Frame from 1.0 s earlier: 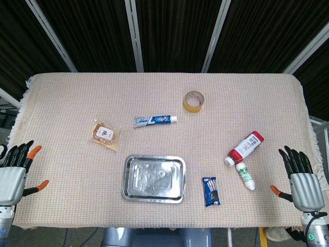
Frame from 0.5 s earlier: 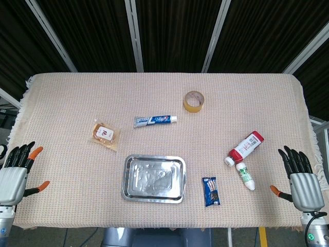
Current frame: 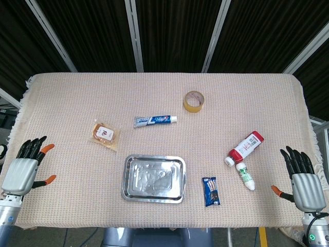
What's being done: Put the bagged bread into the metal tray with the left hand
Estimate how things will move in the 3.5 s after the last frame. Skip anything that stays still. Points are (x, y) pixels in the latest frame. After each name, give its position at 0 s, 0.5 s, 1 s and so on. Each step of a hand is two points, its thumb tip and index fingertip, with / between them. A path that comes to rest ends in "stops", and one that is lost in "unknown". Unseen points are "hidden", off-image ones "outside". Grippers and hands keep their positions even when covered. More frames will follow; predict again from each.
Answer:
bagged bread: (105, 135) (105, 135) (106, 135) (108, 134) (109, 131) (139, 161) (153, 178) (153, 178)
left robot hand: (56, 176)/(54, 145) (76, 161)/(81, 129) (94, 148)/(100, 122) (109, 142)/(113, 123) (110, 136)/(112, 120) (136, 166)/(144, 151) (148, 182)/(163, 150) (103, 164)/(109, 136)
right robot hand: (272, 186)/(281, 150) (272, 187)/(282, 150) (274, 187)/(283, 151) (275, 187)/(285, 150) stops

